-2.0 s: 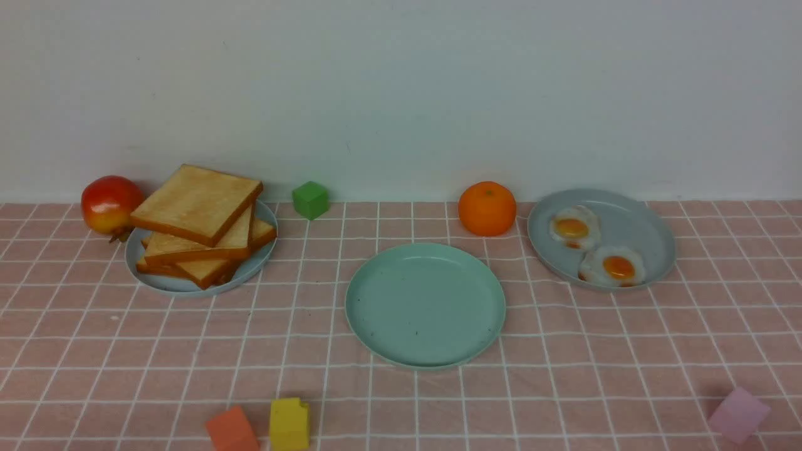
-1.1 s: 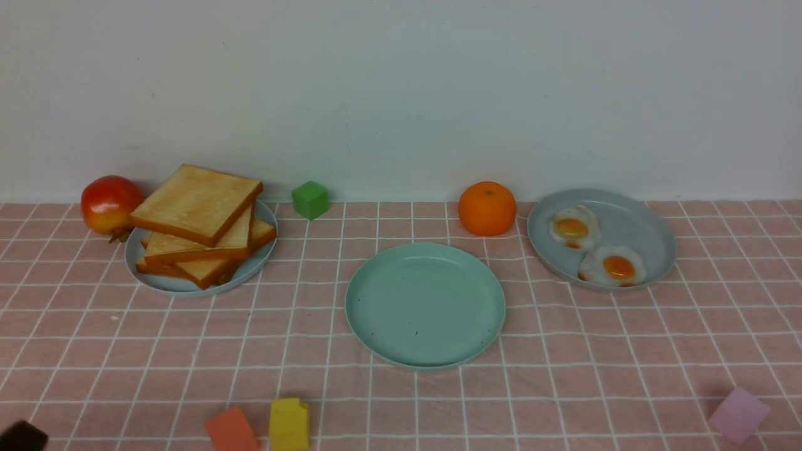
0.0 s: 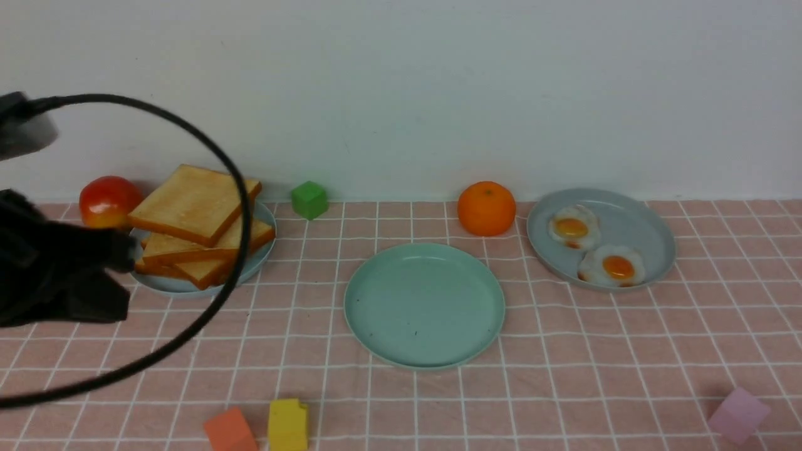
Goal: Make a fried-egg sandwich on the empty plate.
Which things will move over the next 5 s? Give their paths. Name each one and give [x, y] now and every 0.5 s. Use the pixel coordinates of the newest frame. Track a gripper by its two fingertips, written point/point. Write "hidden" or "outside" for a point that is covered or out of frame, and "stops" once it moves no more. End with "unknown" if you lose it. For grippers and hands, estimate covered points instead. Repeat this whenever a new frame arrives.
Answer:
toast slice: [197, 203] [197, 203] [197, 203] [197, 203] [197, 203] [195, 205] [217, 201] [311, 193] [364, 244] [417, 294] [427, 304]
robot's left gripper: [114, 314]/[114, 314] [180, 288]/[180, 288] [209, 202]/[215, 202] [203, 201]/[234, 207] [209, 191]/[241, 198] [204, 215]/[238, 226] [206, 216]/[229, 222] [353, 230]/[359, 232] [434, 298]/[438, 302] [432, 301]/[464, 321] [353, 220]/[353, 220]
robot's right gripper: outside outside outside outside outside outside outside outside outside outside [741, 269]/[755, 270]

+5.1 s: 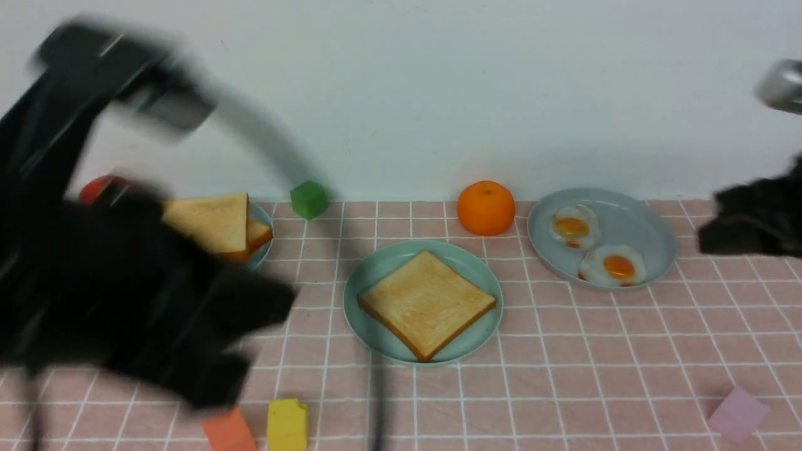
fried egg: [574, 227] [574, 227] [574, 227] [578, 223] [587, 221] [599, 220] [604, 221] [605, 222] [602, 221] [597, 222] [589, 226]
robot's left gripper: [302, 284]/[302, 284] [206, 389]/[206, 389] [194, 411]/[194, 411] [193, 413]/[193, 413] [204, 423]/[204, 423] stops
robot's right gripper: [709, 244]/[722, 245] [599, 230]/[613, 219] [574, 248]/[595, 217] [581, 253]/[596, 224] [586, 245]/[589, 237] [588, 232]/[588, 232] [578, 225]/[590, 213] [564, 230]/[577, 219] [568, 236]/[580, 225] [575, 235]/[581, 230] [573, 228]/[573, 228]

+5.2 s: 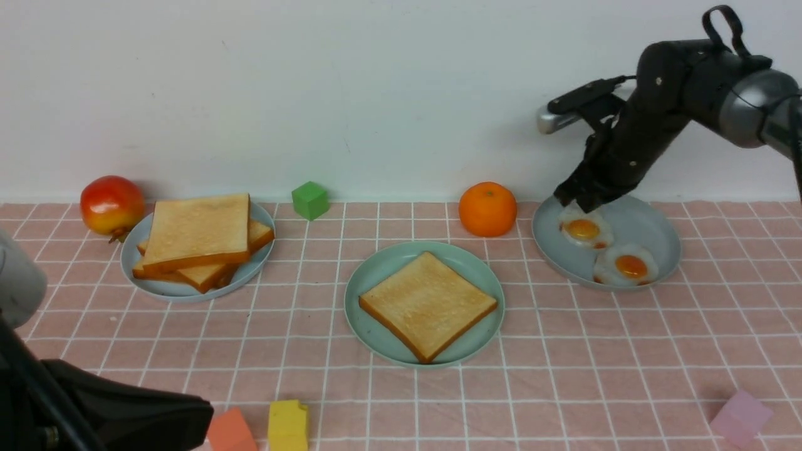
fried egg: [585, 228] [585, 228] [585, 228] [585, 228] [590, 214] [596, 199] [523, 253] [439, 326] [434, 332] stops
robot's left gripper: [201, 422]/[203, 424] [201, 422]/[203, 424] [201, 421]/[204, 424] [201, 421]/[204, 425] [200, 421]/[204, 425] [200, 420]/[203, 424] [186, 341]/[190, 344] [191, 304]/[196, 307] [192, 298]/[197, 301] [224, 330]/[229, 332] [255, 275]/[255, 275]
robot's right gripper: [583, 206]/[583, 206] [598, 210]/[616, 206] [584, 213]/[600, 211] [584, 212]/[598, 211] [592, 211]/[593, 210] [619, 176]/[620, 176] [542, 209]/[542, 209] [446, 258]/[447, 258] [449, 237]/[450, 237] [532, 247]/[534, 246] [690, 350]/[691, 350]

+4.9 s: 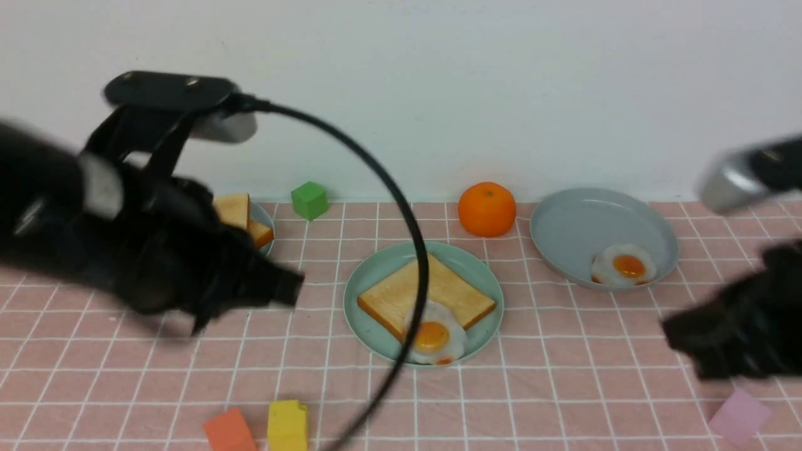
toast slice: [197, 232] [197, 232] [197, 232] [194, 224] [193, 220] [193, 220] [245, 239] [333, 269] [405, 292] [416, 284] [419, 286]
red pomegranate: hidden hidden [112, 207] [99, 209] [90, 212] [88, 213] hidden hidden hidden [89, 213] hidden
robot's left gripper: [264, 295]/[264, 295] [220, 225]/[220, 225] [189, 243]/[208, 260] [192, 234]/[209, 255] [200, 227]/[217, 245] [196, 229]/[212, 257] [203, 241]/[207, 248] [241, 202]/[245, 207] [436, 300]/[442, 305] [447, 293]/[453, 298] [449, 301]/[456, 306]
robot's right gripper: [660, 325]/[662, 324] [760, 419]/[762, 418] [773, 442]/[775, 441] outside/[764, 450] outside outside outside outside outside outside outside

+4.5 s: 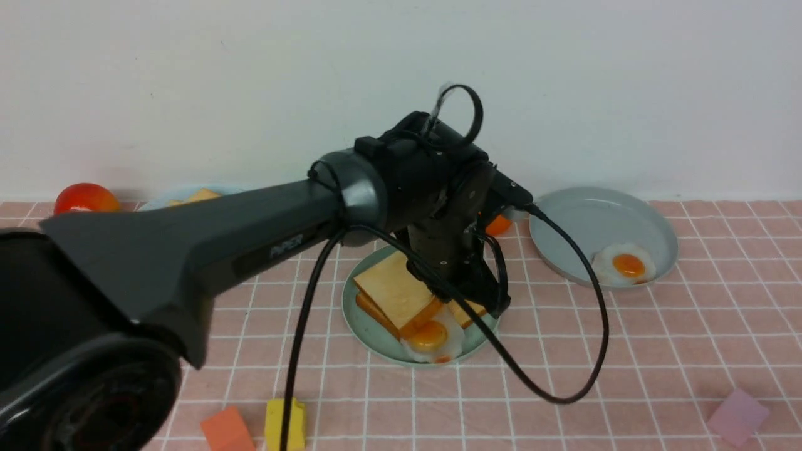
robot's left gripper: [447, 293]/[453, 298] [449, 301]/[456, 306] [446, 298]/[471, 314] [534, 160]/[534, 160] [325, 328]/[325, 328] outside outside outside outside outside outside

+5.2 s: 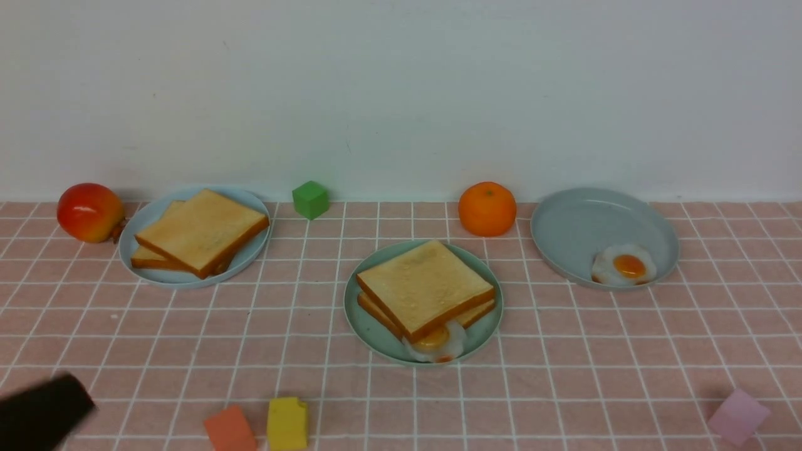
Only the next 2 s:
robot's left gripper: [94, 406]/[96, 409] outside outside outside outside

